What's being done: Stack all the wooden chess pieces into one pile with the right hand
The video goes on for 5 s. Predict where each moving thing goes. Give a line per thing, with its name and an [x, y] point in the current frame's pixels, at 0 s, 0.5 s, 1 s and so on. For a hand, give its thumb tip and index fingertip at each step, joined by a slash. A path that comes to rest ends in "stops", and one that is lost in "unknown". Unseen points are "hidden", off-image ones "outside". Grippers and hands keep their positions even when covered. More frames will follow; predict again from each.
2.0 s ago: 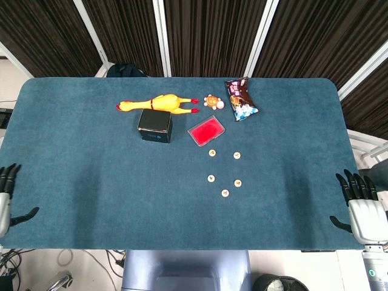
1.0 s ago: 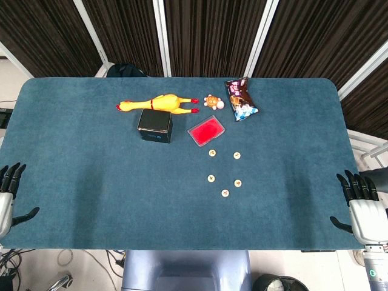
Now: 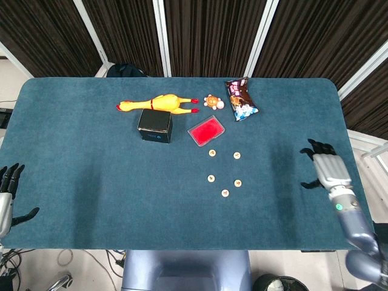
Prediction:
round wooden chess piece: [237, 155] [237, 155] [237, 155] [237, 155] [237, 155] [237, 155] [237, 155] [235, 155] [236, 158] [240, 168] [244, 182]
left robot hand: [39, 208]/[24, 165] [37, 207]/[21, 164] [36, 207]/[20, 164] [36, 207]/[19, 164] [36, 207]/[19, 164] [36, 207]/[18, 164] [36, 207]/[17, 164] stops
right robot hand: [301, 184]/[300, 152] [269, 170]/[269, 146] [249, 162]/[250, 143] [240, 159]/[241, 145] [236, 159]/[238, 147] [237, 160]/[237, 150] [237, 160]/[237, 151] [235, 159]/[236, 150] [236, 162]/[237, 153] [241, 173]/[241, 163] [245, 187]/[244, 176]

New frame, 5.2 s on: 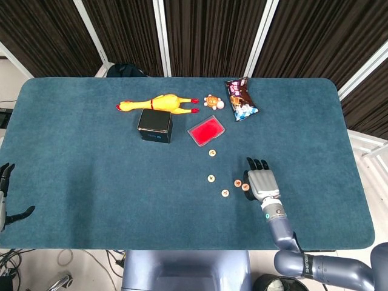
round wooden chess piece: [246, 187] [239, 184] [237, 182] [238, 183] [238, 183] [238, 183] [238, 183] hidden hidden hidden hidden
right robot hand: [246, 192]/[246, 182] [240, 189]/[239, 179] [238, 187]/[236, 178] [238, 188]/[237, 178] [239, 188]/[238, 178] [238, 188]/[236, 177] [234, 193]/[231, 179] [228, 200]/[224, 185] [225, 200]/[222, 186] [226, 199]/[223, 187] [227, 198]/[225, 188]

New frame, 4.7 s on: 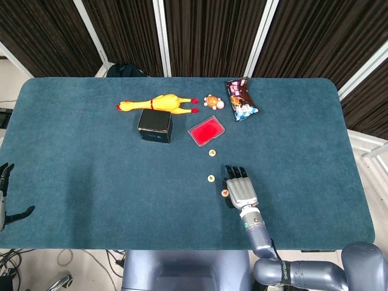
round wooden chess piece: [225, 193] [225, 193] [224, 193] [231, 187] [236, 183] [238, 182] [239, 182] [239, 182] [239, 182] hidden hidden
right robot hand: [227, 199]/[224, 187] [227, 198]/[226, 189] [226, 198]/[224, 189] [233, 192]/[231, 182] [238, 188]/[236, 178] [240, 187]/[239, 177] [241, 188]/[240, 178] [241, 188]/[239, 177] [236, 188]/[234, 175] [224, 182]/[221, 167] [219, 169]/[217, 153]

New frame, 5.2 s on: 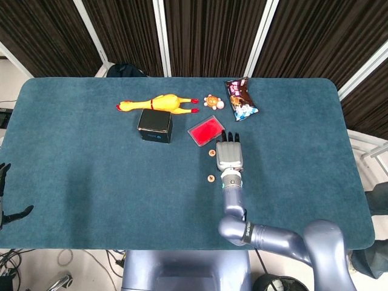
round wooden chess piece: [212, 153] [212, 153] [212, 153] [212, 153] [212, 153] [212, 153] [212, 152] [222, 159] [242, 173] [242, 179] [240, 182]
right robot hand: [218, 163]/[217, 147] [216, 161]/[215, 147] [214, 160]/[214, 148] [213, 159]/[213, 148] [212, 158]/[212, 149] [212, 158]/[212, 149] [212, 157]/[212, 148] [222, 164]/[222, 154] [243, 178]/[241, 168] [243, 185]/[241, 174] [240, 187]/[239, 177]

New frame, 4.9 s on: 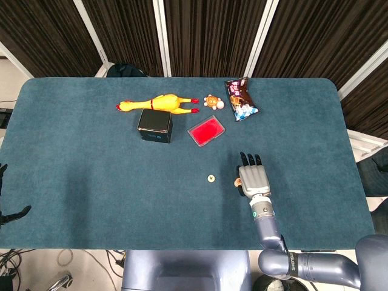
right robot hand: [240, 187]/[239, 176] [240, 189]/[239, 178] [240, 189]/[239, 178] [240, 188]/[238, 177] [238, 188]/[236, 176] [234, 187]/[232, 175] [220, 185]/[217, 170] [213, 184]/[212, 170] [212, 184]/[211, 172] stops

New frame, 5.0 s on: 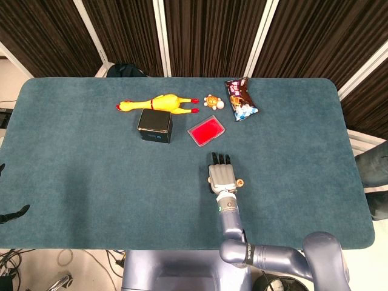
round wooden chess piece: [212, 179] [211, 178] [226, 177] [242, 181] [242, 182] [240, 182] stops
right robot hand: [212, 184]/[211, 175] [211, 184]/[210, 173] [227, 183]/[225, 172] [242, 186]/[241, 175] [242, 187]/[241, 176] [239, 188]/[238, 177] [238, 187]/[237, 177] [239, 188]/[238, 177] [239, 188]/[238, 177] [242, 190]/[240, 170] [271, 202]/[269, 174]

